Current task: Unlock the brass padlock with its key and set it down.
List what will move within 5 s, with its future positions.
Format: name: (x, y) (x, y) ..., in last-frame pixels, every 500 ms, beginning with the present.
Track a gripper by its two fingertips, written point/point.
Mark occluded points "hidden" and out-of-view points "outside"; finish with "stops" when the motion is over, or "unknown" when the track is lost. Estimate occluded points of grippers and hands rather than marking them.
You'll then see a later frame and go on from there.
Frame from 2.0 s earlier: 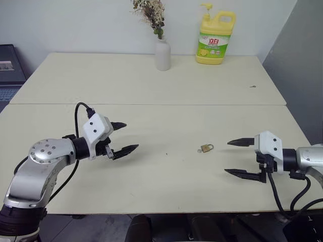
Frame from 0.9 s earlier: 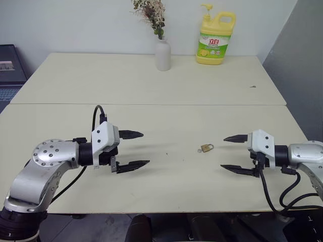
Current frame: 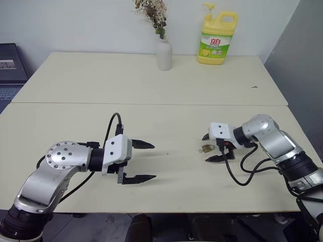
brass padlock: (207, 148) (207, 148) (209, 150) (207, 145) (198, 128) (186, 111) (182, 111) (178, 109) (176, 110) (181, 113) (181, 113)
small silver key: (200, 151) (200, 151) (201, 151) (199, 144) (189, 127) (177, 111) (173, 110) (169, 109) (167, 110) (171, 114) (171, 114)
left gripper: (155, 147)/(156, 176) (154, 148)/(155, 177) (153, 147)/(155, 175) (149, 140)/(154, 166) (148, 126)/(156, 149) (149, 110)/(160, 131) (156, 104)/(165, 124) (161, 101)/(168, 119) (166, 102)/(172, 121) (169, 103)/(174, 124) (170, 111)/(172, 118)
right gripper: (202, 139)/(205, 160) (201, 145)/(203, 156) (203, 146)/(204, 154) (202, 140)/(202, 148) (193, 123)/(192, 131) (181, 106)/(180, 115) (177, 105)/(176, 114) (173, 104)/(172, 113) (171, 104)/(170, 114) (176, 108)/(175, 117) (176, 108)/(175, 117)

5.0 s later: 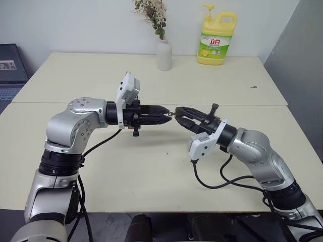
left gripper: (170, 111)/(172, 118) (172, 114)/(174, 119) (173, 113)/(176, 121) (174, 113)/(176, 119) (174, 114)/(176, 116) (174, 114)/(175, 115) (172, 115)/(173, 118) (173, 116)/(173, 118) (173, 113)/(177, 125) (174, 108)/(182, 125) (177, 108)/(184, 120)

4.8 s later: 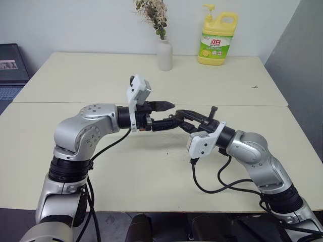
brass padlock: (182, 116) (183, 116) (184, 116) (183, 117) (184, 116) (184, 118) (185, 123) (185, 127) (184, 126) (182, 126) (178, 134)
small silver key: (173, 116) (173, 116) (174, 116) (173, 117) (174, 116) (174, 117) (175, 122) (175, 125) (174, 123) (172, 124) (169, 133)
left gripper: (175, 105)/(184, 121) (179, 111)/(184, 118) (181, 114)/(183, 118) (179, 115)/(181, 119) (179, 113)/(182, 118) (180, 115)/(182, 119) (180, 120)/(182, 124) (181, 123)/(183, 127) (180, 121)/(182, 125) (177, 122)/(179, 126) (173, 131)/(176, 134)
right gripper: (176, 110)/(175, 120) (177, 110)/(176, 121) (179, 109)/(177, 122) (200, 109)/(194, 130) (193, 114)/(191, 123) (191, 117)/(191, 119) (190, 118)/(190, 120) (188, 125)/(188, 127) (191, 130)/(191, 132) (196, 136)/(196, 139) (197, 136)/(196, 158)

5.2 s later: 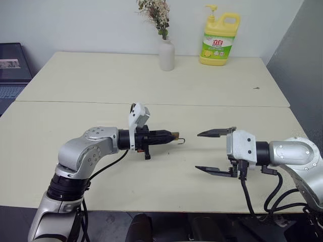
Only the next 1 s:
brass padlock: (178, 138) (174, 148) (165, 154)
small silver key: (168, 136) (165, 147) (155, 153)
left gripper: (173, 134)/(175, 138) (170, 144)/(172, 147) (161, 145)/(172, 157)
right gripper: (197, 135)/(195, 166) (193, 139)/(192, 168) (193, 140)/(191, 169)

